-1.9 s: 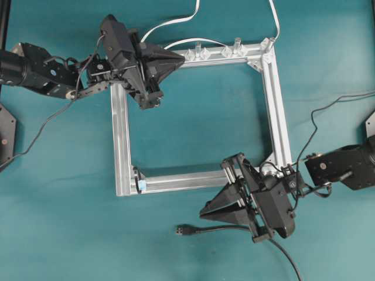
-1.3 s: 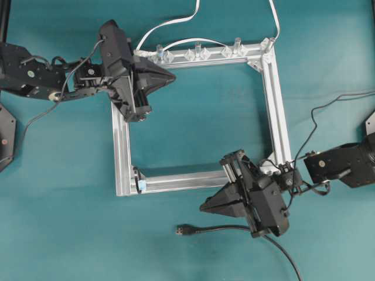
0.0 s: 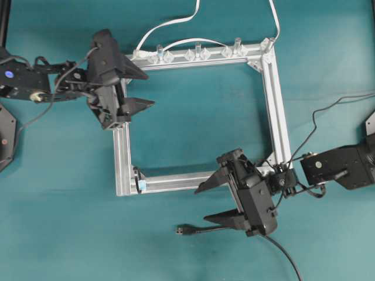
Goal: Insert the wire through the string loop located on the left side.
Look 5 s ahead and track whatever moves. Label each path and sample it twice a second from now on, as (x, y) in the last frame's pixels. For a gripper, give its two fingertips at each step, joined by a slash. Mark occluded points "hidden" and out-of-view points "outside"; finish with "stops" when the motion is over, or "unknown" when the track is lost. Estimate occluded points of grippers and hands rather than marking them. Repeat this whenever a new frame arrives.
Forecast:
robot's left gripper: (148, 73)/(156, 106) (137, 76)/(145, 109) (134, 77)/(142, 110) (131, 77)/(138, 110) (121, 79)/(129, 112) (119, 80)/(127, 113) (119, 82)/(126, 115) (119, 84)/(125, 118) stops
robot's right gripper: (208, 226)/(196, 193) (209, 236)/(200, 203) (200, 243)/(197, 207) (199, 249)/(197, 214) (200, 249)/(197, 215) (202, 248)/(200, 215) (200, 244)/(198, 212) (199, 231)/(199, 225) (200, 231)/(199, 226) (196, 227)/(196, 221) (193, 226)/(193, 220)

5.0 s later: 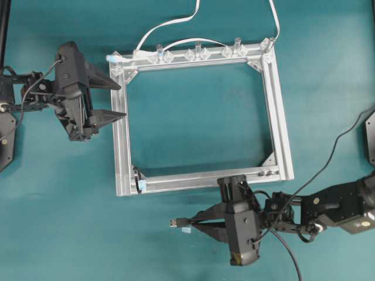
black USB cable: (243, 222) (243, 222) (242, 220) (244, 201) (245, 195) (246, 188) (247, 183) (247, 183) (246, 183) (240, 181) (233, 184)
robot's left gripper: (119, 85)/(125, 118) (119, 86)/(125, 119) (120, 87)/(126, 121) (115, 94)/(120, 128) (110, 119)/(109, 154) (106, 131)/(102, 167) (103, 133)/(98, 170) stops
robot's right gripper: (193, 226)/(193, 220) (194, 227)/(194, 220) (193, 223)/(192, 217) (187, 203)/(187, 197) (186, 186)/(185, 180) (185, 182)/(184, 176) (184, 181)/(184, 174) (185, 180)/(184, 174) (185, 179)/(184, 173) (176, 179)/(176, 173) (167, 179)/(167, 173)

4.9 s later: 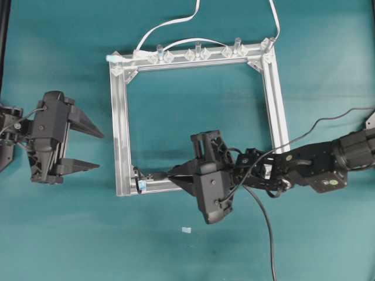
black USB cable: (234, 184) (226, 185) (219, 184) (214, 184) stops
robot's left gripper: (102, 133)/(98, 170) (98, 132)/(93, 169) (96, 132)/(91, 169) (96, 132)/(91, 169) (96, 132)/(91, 169) (96, 135)/(89, 172) (100, 140)/(93, 177) (113, 152)/(105, 189) (130, 157)/(121, 196) (136, 161)/(129, 196) (132, 173)/(130, 184)
robot's right gripper: (170, 180)/(169, 174) (158, 182)/(158, 176) (149, 181)/(148, 175) (143, 181)/(142, 174) (140, 180)/(139, 174) stops

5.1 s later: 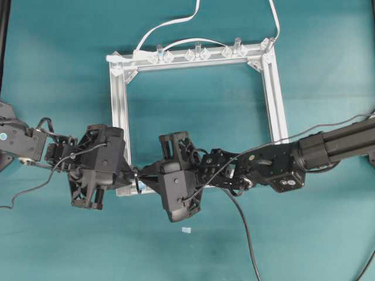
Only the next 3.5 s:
black USB cable: (212, 184) (212, 184) (209, 184) (202, 188) (208, 214) (209, 222) stops
robot's left gripper: (132, 173)/(130, 184) (132, 173)/(131, 184) (131, 173)/(129, 184) (121, 173)/(119, 184) (91, 173)/(89, 184) (81, 175)/(79, 186) (81, 164)/(74, 196) (81, 161)/(73, 198)
robot's right gripper: (140, 181)/(140, 175) (142, 185)/(142, 179) (140, 195)/(138, 155) (154, 194)/(152, 154) stops

